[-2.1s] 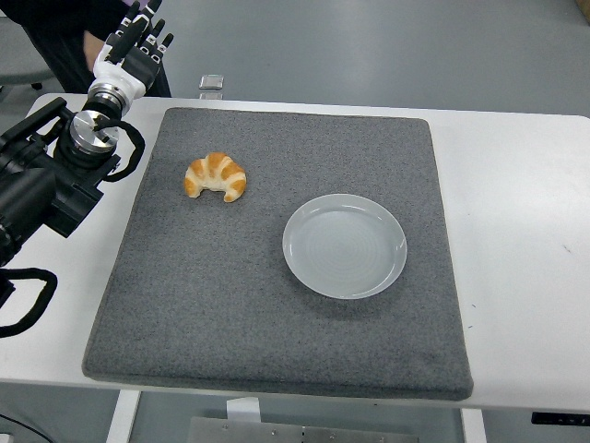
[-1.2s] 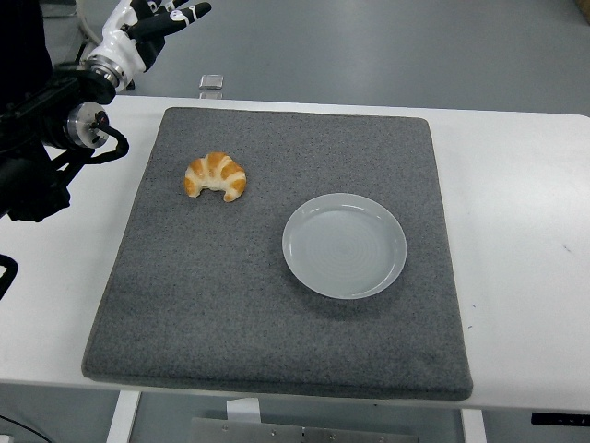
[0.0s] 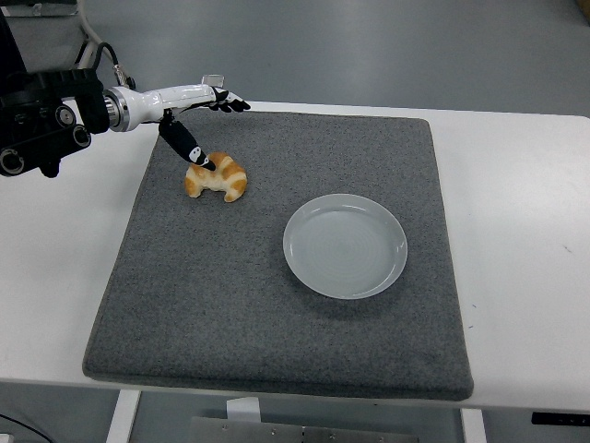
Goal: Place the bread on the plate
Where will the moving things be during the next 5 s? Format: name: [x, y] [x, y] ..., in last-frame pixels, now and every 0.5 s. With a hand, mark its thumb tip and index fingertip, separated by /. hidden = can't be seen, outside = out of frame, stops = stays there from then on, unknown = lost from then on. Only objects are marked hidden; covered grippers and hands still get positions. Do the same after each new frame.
croissant bread: [216, 175] [216, 175] [216, 175] [216, 175] [217, 173] [221, 164] [224, 151] [224, 83] [233, 16] [278, 4] [340, 35]
white and black robot hand: [214, 168]/[249, 107] [209, 185]/[247, 128] [207, 196]/[242, 139] [215, 197]/[245, 145] [220, 191]/[242, 152] [222, 180]/[243, 155] [225, 165]/[246, 141] [227, 101]/[249, 74] [235, 32]/[259, 10] [278, 15]/[308, 1] [337, 57]/[379, 25]

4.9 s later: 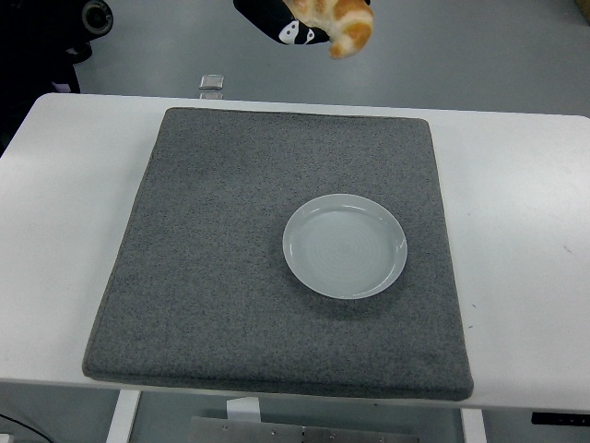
croissant bread: [332, 16] [370, 105] [357, 183] [345, 217] [337, 233] [334, 241] [332, 242] stops
white and black robot hand: [329, 38]/[370, 4] [364, 125]/[411, 101] [351, 197]/[391, 186] [339, 229]/[375, 220] [332, 245]/[366, 236] [330, 252]/[363, 243] [326, 256]/[369, 238] [325, 263]/[390, 229] [351, 229]/[425, 176] [370, 91]/[392, 0] [236, 25]/[227, 0]

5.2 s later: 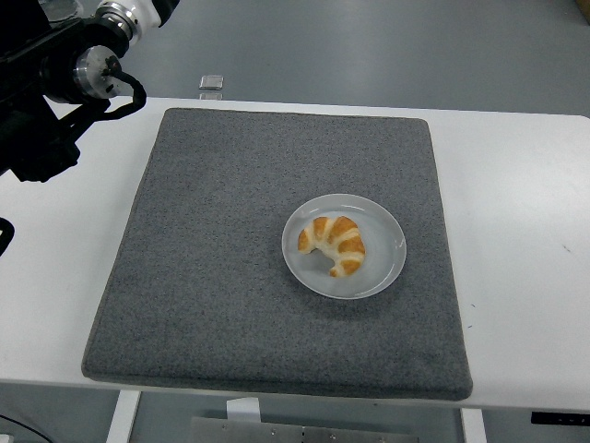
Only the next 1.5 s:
white and black robot hand: [184, 0]/[164, 0] [132, 0]/[122, 0] [131, 10]/[121, 0] [141, 18]/[130, 0]

